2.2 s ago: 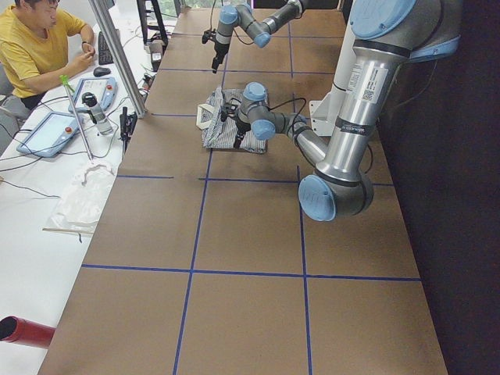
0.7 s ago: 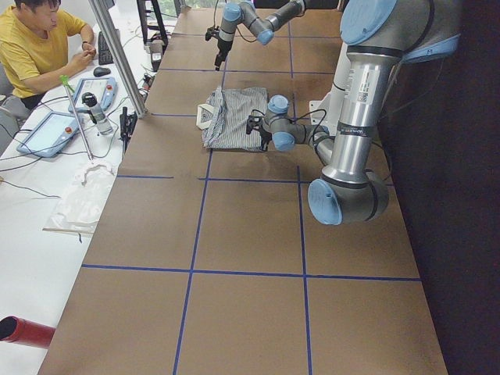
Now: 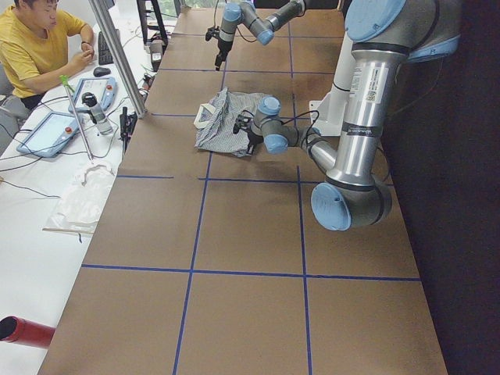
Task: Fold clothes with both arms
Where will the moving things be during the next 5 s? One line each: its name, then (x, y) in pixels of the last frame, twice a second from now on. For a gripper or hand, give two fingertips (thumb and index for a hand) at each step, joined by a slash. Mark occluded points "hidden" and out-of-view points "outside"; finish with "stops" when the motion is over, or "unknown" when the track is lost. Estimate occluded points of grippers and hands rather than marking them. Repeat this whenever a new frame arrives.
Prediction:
striped shirt with cream collar: (230, 123) (218, 131) (206, 138) (205, 139) (205, 139) (205, 139) (205, 139) (206, 138) (210, 133) (219, 119) (223, 113)
robot's left gripper: (247, 153)/(247, 153) (199, 160)/(200, 160) (166, 162)/(166, 162) (163, 171)/(172, 163) (170, 165)/(181, 153) (173, 165)/(184, 152) (173, 166)/(184, 153) (174, 166)/(184, 153) (175, 163)/(186, 150) (178, 161)/(189, 148) (180, 160)/(190, 148)
robot's right gripper: (218, 71)/(223, 62) (218, 71)/(224, 63) (217, 70)/(224, 62) (219, 77)/(227, 70) (209, 95)/(216, 93) (203, 106)/(211, 103) (207, 110)/(215, 106) (211, 109)/(212, 109) (215, 102)/(215, 101) (232, 90)/(233, 90) (240, 87)/(242, 86)

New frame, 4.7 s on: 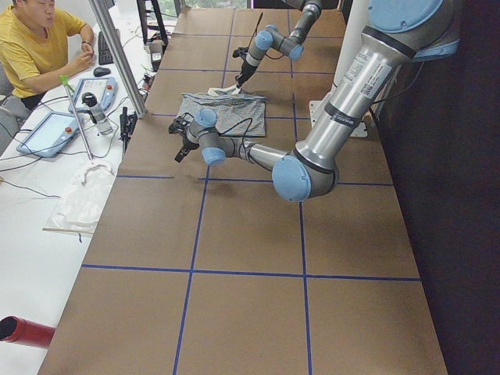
robot's left gripper: (179, 161)/(190, 148) (180, 160)/(191, 148) (182, 162)/(193, 149) (183, 162)/(194, 149) (183, 163)/(194, 150) (184, 164)/(195, 152) (187, 164)/(197, 150) (190, 162)/(199, 149) (190, 163)/(200, 150) stops
robot's right gripper: (237, 88)/(238, 88) (241, 86)/(245, 82) (252, 88)/(258, 79) (257, 97)/(260, 87) (256, 103)/(258, 96) (256, 100)/(257, 96) (257, 92)/(257, 89) (258, 90)/(258, 90) (252, 98)/(253, 94) (249, 97)/(250, 92) (248, 97)/(249, 95)

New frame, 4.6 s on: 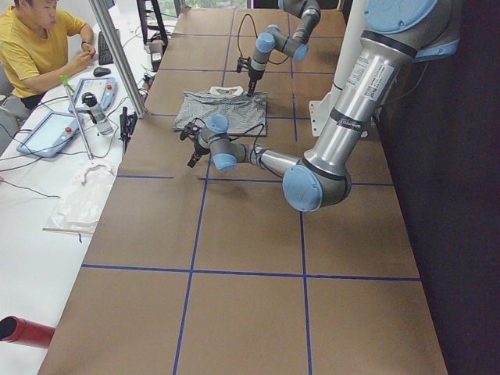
robot's left gripper: (191, 166)/(200, 152) (191, 166)/(201, 153) (191, 166)/(201, 152) (191, 165)/(201, 151) (197, 152)/(206, 137) (234, 131)/(237, 114) (254, 135)/(251, 122) (262, 135)/(259, 125) (265, 132)/(264, 126) (264, 128)/(264, 127) (264, 126)/(264, 126)
robot's right gripper: (249, 97)/(249, 93) (248, 97)/(249, 95) (250, 88)/(250, 88) (251, 87)/(252, 85) (247, 85)/(250, 77) (250, 75)/(254, 71) (249, 73)/(254, 70) (248, 73)/(254, 70) (248, 73)/(253, 70) (247, 73)/(253, 70) (251, 81)/(259, 79)

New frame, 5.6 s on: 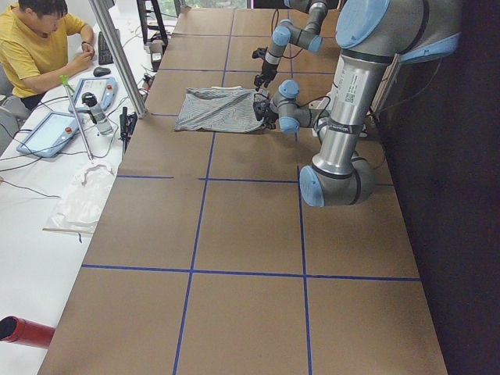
striped shirt with cream collar: (223, 110) (223, 110) (223, 110) (223, 110) (223, 110) (223, 109) (223, 109) (228, 109) (237, 110) (246, 111) (248, 113)
hand on the right: (84, 50)/(91, 55) (84, 50)/(91, 55) (83, 50)/(90, 55) (83, 49)/(89, 55) (79, 50)/(85, 55) (72, 51)/(78, 55) (65, 53)/(70, 55) outside outside outside outside
robot's left gripper: (263, 125)/(263, 125) (264, 125)/(263, 125) (263, 126)/(263, 125) (263, 126)/(263, 125) (263, 126)/(263, 126) (263, 126)/(263, 125) (263, 125)/(263, 124) (269, 107)/(269, 107) (284, 91)/(284, 90) (263, 96)/(262, 95) (238, 102)/(238, 102)
robot's right gripper: (257, 91)/(265, 88) (254, 94)/(264, 89) (253, 97)/(263, 92) (253, 99)/(263, 94) (255, 99)/(262, 96) (254, 99)/(259, 96) (255, 96)/(256, 96) (262, 87)/(263, 87) (284, 75)/(285, 74) (272, 76)/(273, 76) (247, 86)/(248, 86)

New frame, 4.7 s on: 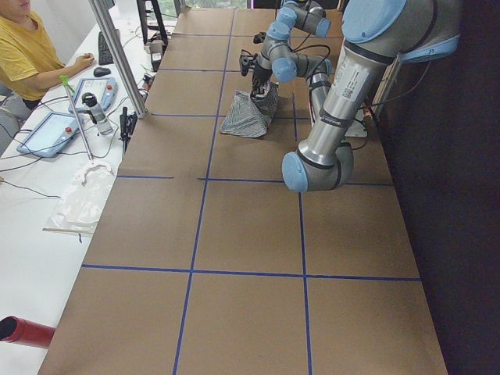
robot's left gripper: (252, 97)/(252, 97) (230, 107)/(230, 107) (221, 117)/(221, 117) (212, 123)/(215, 115) (208, 128)/(215, 114) (209, 126)/(215, 112) (210, 126)/(216, 111) (212, 127)/(218, 112) (215, 134)/(224, 121) (208, 150)/(223, 138) (209, 194)/(221, 177)
robot's right gripper: (261, 80)/(261, 79) (241, 91)/(242, 90) (236, 95)/(237, 94) (233, 94)/(241, 90) (240, 104)/(249, 96) (238, 111)/(245, 101) (216, 100)/(225, 90) (205, 85)/(213, 74) (213, 64)/(217, 53) (228, 34)/(228, 25) (251, 16)/(251, 9)

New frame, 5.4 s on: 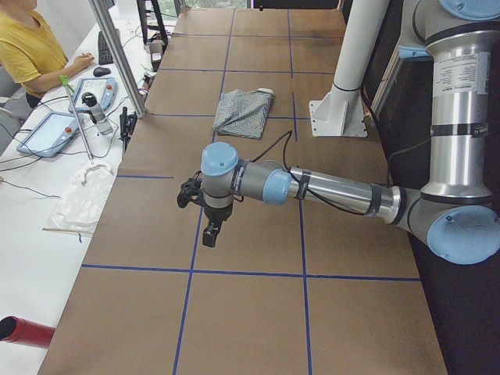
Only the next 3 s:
hand on the right: outside outside outside (68, 43)/(73, 46) (72, 45)/(79, 49) (78, 49)/(85, 53) (84, 52)/(92, 56)
robot's left gripper: (211, 244)/(223, 221) (220, 286)/(230, 259) (215, 280)/(227, 253) (213, 277)/(225, 250) (216, 280)/(228, 253) (219, 283)/(230, 256) (222, 285)/(232, 258)

